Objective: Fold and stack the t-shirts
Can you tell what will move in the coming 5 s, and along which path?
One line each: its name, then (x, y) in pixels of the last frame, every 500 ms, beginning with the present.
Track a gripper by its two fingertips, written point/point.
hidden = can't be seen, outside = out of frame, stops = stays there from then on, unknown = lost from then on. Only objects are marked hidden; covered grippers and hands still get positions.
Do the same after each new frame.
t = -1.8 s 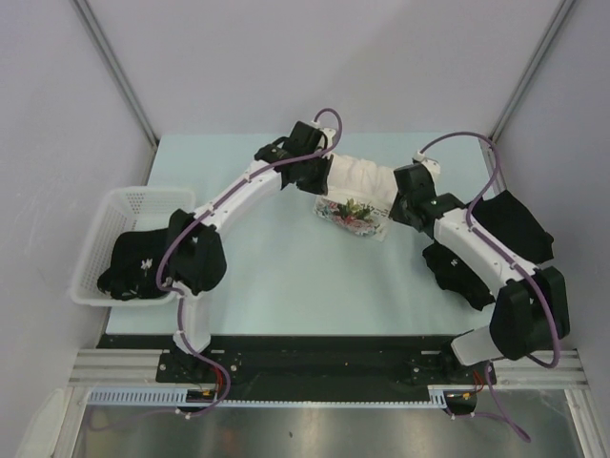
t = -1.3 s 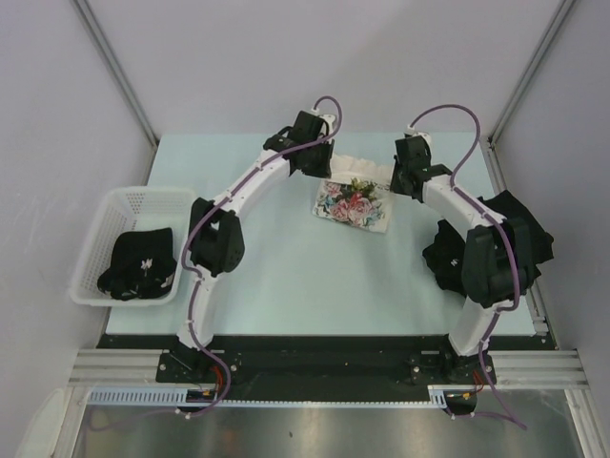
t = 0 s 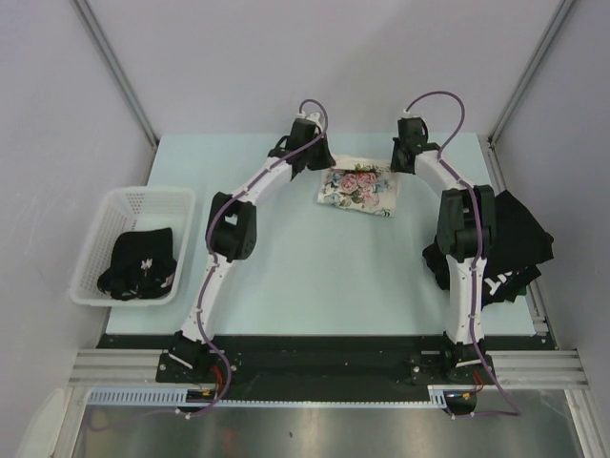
robot's left gripper: (333, 163)/(333, 163) (330, 158)/(336, 157) (310, 172)/(333, 167) (300, 170)/(326, 167) (277, 190)/(305, 189) (271, 196)/(300, 196) (269, 199)/(298, 198) (273, 200)/(302, 200) (274, 203)/(304, 203) (275, 206)/(304, 207) (279, 205)/(309, 206)
robot's right gripper: (400, 168)/(400, 168) (406, 169)/(407, 169) (401, 166)/(425, 169) (380, 145)/(410, 146) (367, 150)/(367, 150) (354, 156)/(354, 156) (357, 150)/(357, 150) (350, 160)/(350, 160) (355, 167)/(355, 167) (359, 164)/(359, 164) (375, 159)/(375, 159)

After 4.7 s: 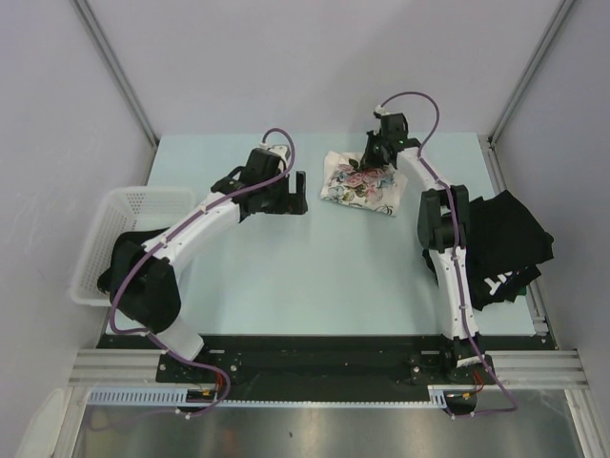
robot's left gripper: (276, 207)/(306, 208) (281, 204)/(311, 206) (292, 201)/(322, 204) (297, 200)/(326, 203) (296, 197)/(326, 201) (297, 197)/(327, 201) (302, 194)/(331, 197) (303, 190)/(332, 194) (297, 192)/(326, 197) (294, 194)/(323, 200) (291, 197)/(321, 203)
robot's right gripper: (363, 162)/(363, 162) (380, 158)/(380, 158) (390, 157)/(390, 157) (391, 163)/(391, 163) (387, 194)/(387, 194) (392, 199)/(392, 199) (394, 177)/(400, 178) (391, 206)/(407, 211) (386, 207)/(404, 215) (386, 212)/(402, 221) (383, 209)/(398, 218)

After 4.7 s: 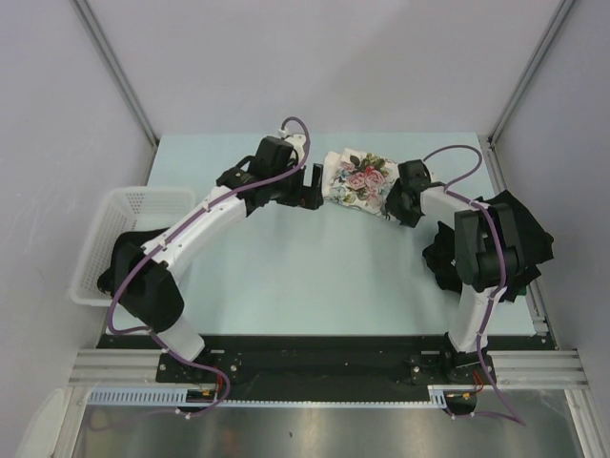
white floral t-shirt: (363, 182) (363, 182) (360, 188) (357, 194) (356, 214) (357, 222) (357, 228) stops
robot's left gripper: (292, 196)/(322, 202) (290, 197)/(320, 203) (290, 191)/(320, 196) (300, 169)/(328, 170) (311, 165)/(337, 164) (325, 182)/(348, 180) (332, 189)/(354, 187) (338, 192)/(358, 190) (346, 198)/(365, 197) (355, 205)/(355, 205) (355, 205)/(355, 205)
robot's right gripper: (385, 213)/(401, 222) (383, 209)/(395, 215) (387, 212)/(388, 213) (373, 228)/(374, 229) (369, 252)/(370, 252) (369, 264)/(370, 264) (372, 265)/(373, 265) (374, 266)/(375, 267) (374, 267)/(375, 267) (374, 267)/(375, 267) (378, 260)/(379, 260)

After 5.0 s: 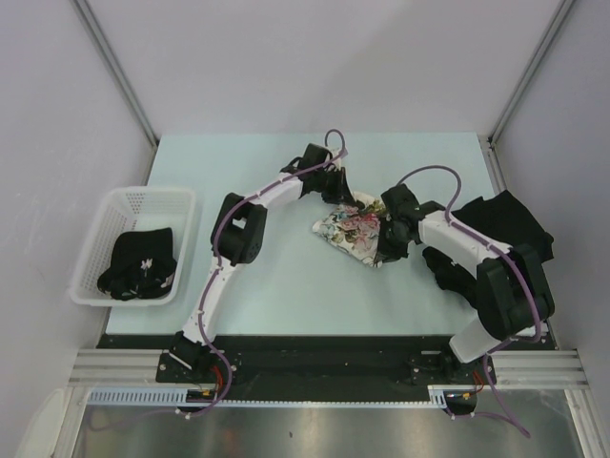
white floral t-shirt: (358, 228) (363, 203) (370, 173) (400, 168) (431, 180) (458, 198) (477, 211) (487, 218) (495, 227) (498, 233) (497, 234)
robot's left gripper: (355, 205)/(355, 205) (361, 184)/(361, 184) (364, 147)/(364, 147) (386, 144)/(386, 144) (418, 156)/(418, 156) (445, 176)/(445, 176) (464, 189)/(464, 189) (470, 192)/(470, 192) (478, 206)/(478, 206) (475, 210)/(475, 210) (469, 214)/(469, 214)
robot's right gripper: (377, 261)/(378, 261) (389, 237)/(390, 238) (399, 202)/(400, 202) (438, 179)/(440, 179) (473, 191)/(474, 191) (509, 211)/(510, 212) (538, 226)/(540, 226) (554, 228)/(555, 229) (560, 249)/(561, 249) (557, 253)/(558, 253) (553, 254)/(555, 255)

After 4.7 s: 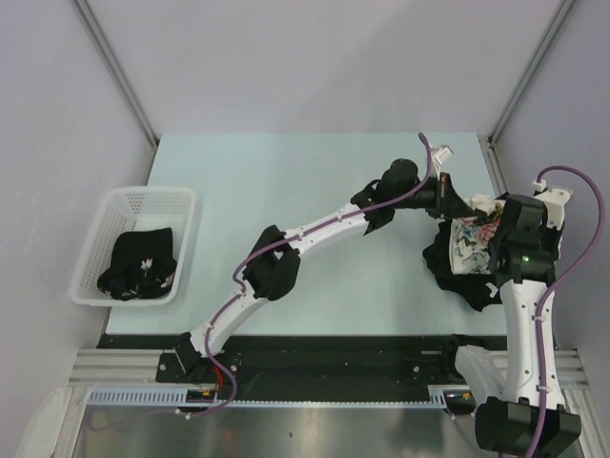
white floral t-shirt: (498, 235) (497, 234) (497, 233) (498, 233) (499, 234) (497, 237) (497, 242) (497, 243) (497, 243) (496, 246) (494, 251)
robot's left gripper: (472, 212)/(472, 212) (467, 212)/(467, 212) (457, 207)/(469, 210) (454, 204)/(471, 209) (436, 190)/(457, 199) (417, 167)/(439, 176) (413, 172)/(435, 180) stops
robot's right gripper: (556, 255)/(557, 255) (551, 253)/(561, 256) (549, 250)/(584, 261) (555, 224)/(596, 236) (540, 203)/(581, 213) (539, 215)/(580, 223) (536, 237)/(576, 238) (545, 233)/(582, 234) (554, 224)/(595, 229) (544, 246)/(585, 248) (533, 268)/(573, 267)

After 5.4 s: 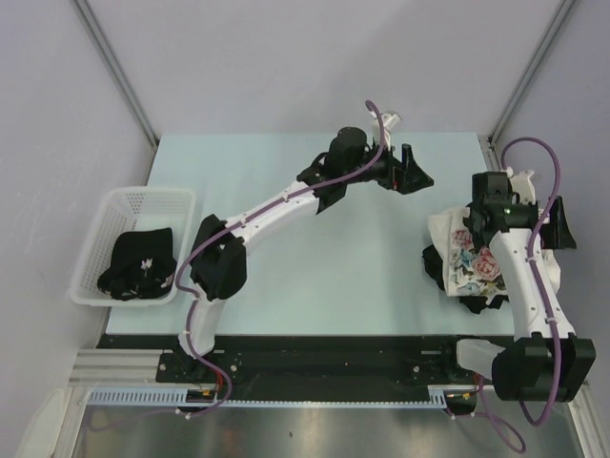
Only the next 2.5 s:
robot's left gripper: (411, 172)/(432, 180) (401, 175)/(422, 185) (386, 174)/(407, 184) (375, 171)/(397, 180) (317, 174)/(345, 180) (252, 184)/(283, 181)
robot's right gripper: (535, 246)/(574, 245) (514, 227)/(549, 221) (510, 224)/(542, 216) (482, 165)/(520, 161) (400, 144)/(437, 145) (355, 148)/(390, 143)

